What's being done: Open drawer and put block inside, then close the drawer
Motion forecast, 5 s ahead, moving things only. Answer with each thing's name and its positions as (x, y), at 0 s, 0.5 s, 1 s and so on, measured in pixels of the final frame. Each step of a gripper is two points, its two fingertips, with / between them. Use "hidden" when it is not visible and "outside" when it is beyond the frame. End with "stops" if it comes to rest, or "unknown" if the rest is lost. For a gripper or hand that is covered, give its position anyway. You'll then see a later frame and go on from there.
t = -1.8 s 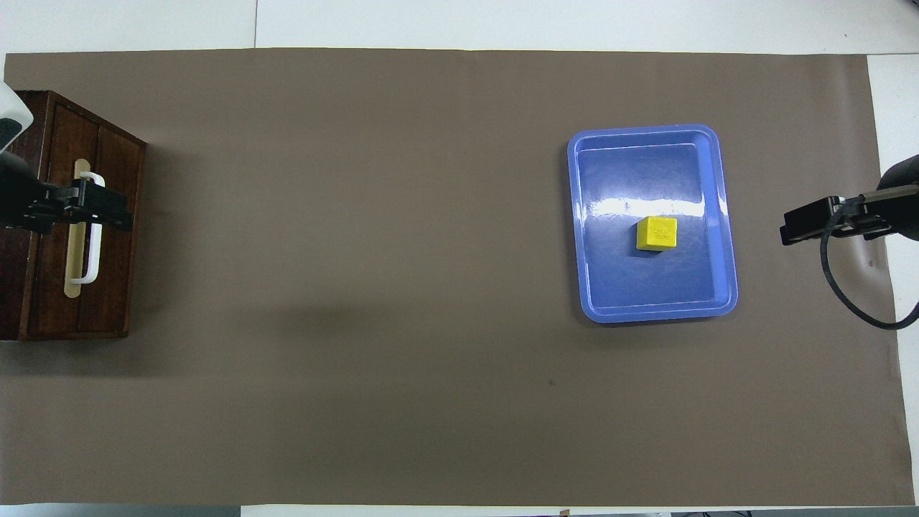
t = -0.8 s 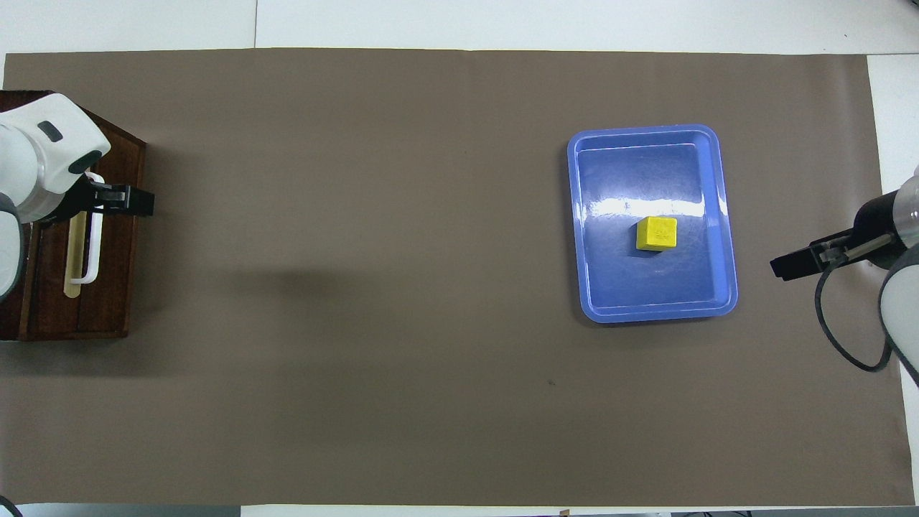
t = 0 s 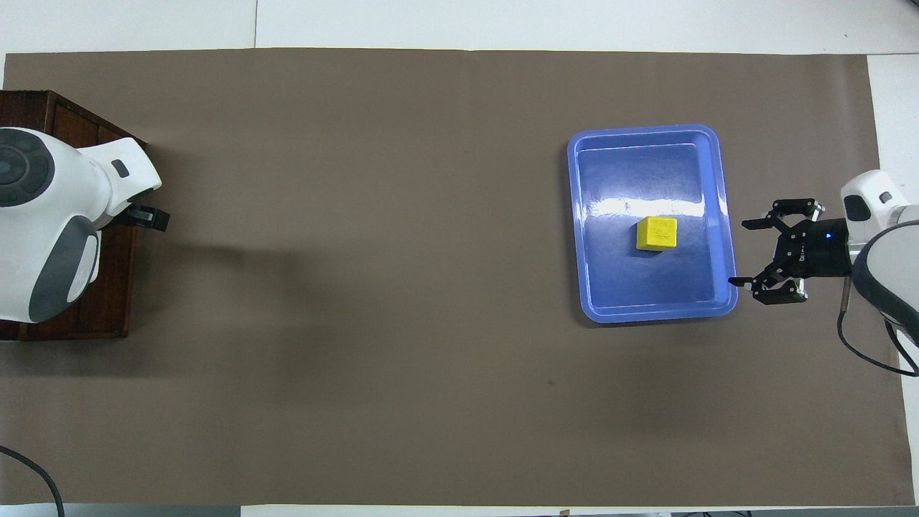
yellow block: (656, 234) (656, 234) (656, 234) (656, 234) (653, 231) (648, 226) (643, 221) (596, 222) (502, 248) (435, 267) (412, 271)
wooden drawer with white handle: (17, 221) (17, 221) (51, 220) (93, 222) (108, 223) (112, 223) stops
robot's left gripper: (148, 218)/(82, 203) (150, 225)/(87, 209) (193, 217)/(133, 202) (246, 216)/(187, 205) (263, 217)/(205, 208) (257, 213)/(196, 206) (247, 190)/(180, 197) (246, 172)/(193, 215) (264, 170)/(241, 233) (340, 208)/(339, 272) (370, 231)/(375, 294)
robot's right gripper: (744, 226)/(731, 278) (699, 220)/(693, 272) (675, 211)/(675, 263) (669, 210)/(669, 261) (664, 208)/(665, 259) (658, 219)/(659, 248) (655, 209)/(655, 239) (602, 203)/(602, 238) (504, 228)/(505, 264) (439, 248)/(441, 286) (413, 251)/(416, 289)

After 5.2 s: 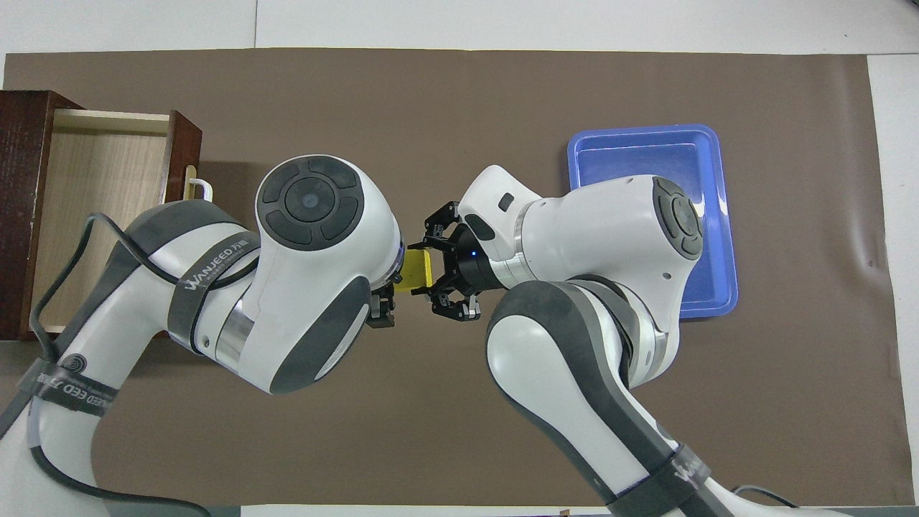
yellow block: (411, 270) (411, 269) (411, 269) (366, 250) (202, 224) (104, 225) (118, 242) (127, 247) stops
robot's left gripper: (381, 237)/(385, 300) (396, 253)/(399, 293) (397, 253)/(400, 289) (372, 241)/(377, 277) (196, 208)/(197, 247) (75, 207)/(75, 245) (118, 228)/(117, 261) (100, 208)/(98, 266) (195, 197)/(192, 260) (193, 206)/(192, 264) (180, 205)/(172, 263)
robot's right gripper: (413, 249)/(417, 287) (413, 250)/(416, 288) (414, 249)/(417, 287) (421, 230)/(424, 296) (487, 199)/(485, 263) (603, 179)/(590, 238) (695, 183)/(662, 232) (788, 210)/(734, 245) (877, 248)/(806, 264) (913, 244)/(830, 254) (900, 243)/(820, 253)

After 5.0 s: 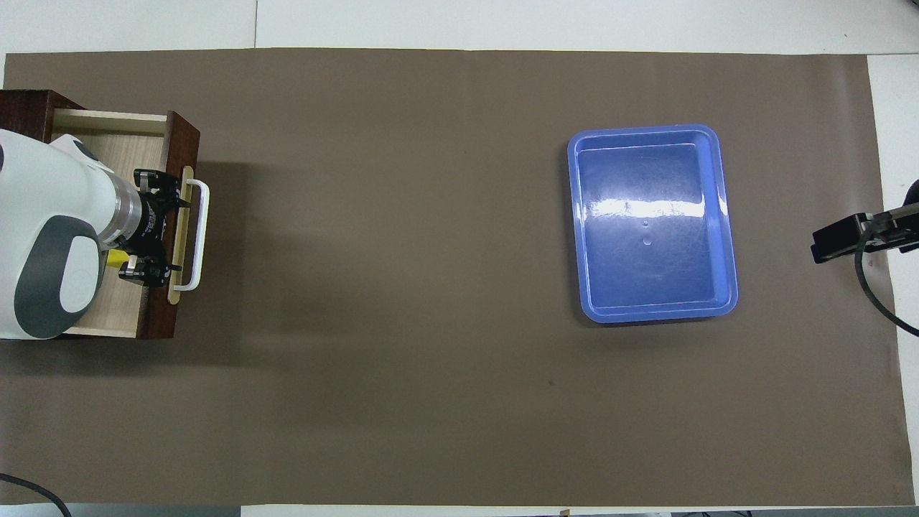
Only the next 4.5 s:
wooden drawer with white handle: (113, 224) (61, 223) (21, 223) stops
robot's left gripper: (180, 205)/(173, 263) (115, 200)/(111, 259) (67, 208)/(59, 267) (62, 204)/(51, 264) (90, 211)/(49, 270) (127, 239)/(55, 269) (119, 237)/(45, 259) (110, 243)/(35, 248) (110, 243)/(34, 246) (104, 242)/(28, 246)

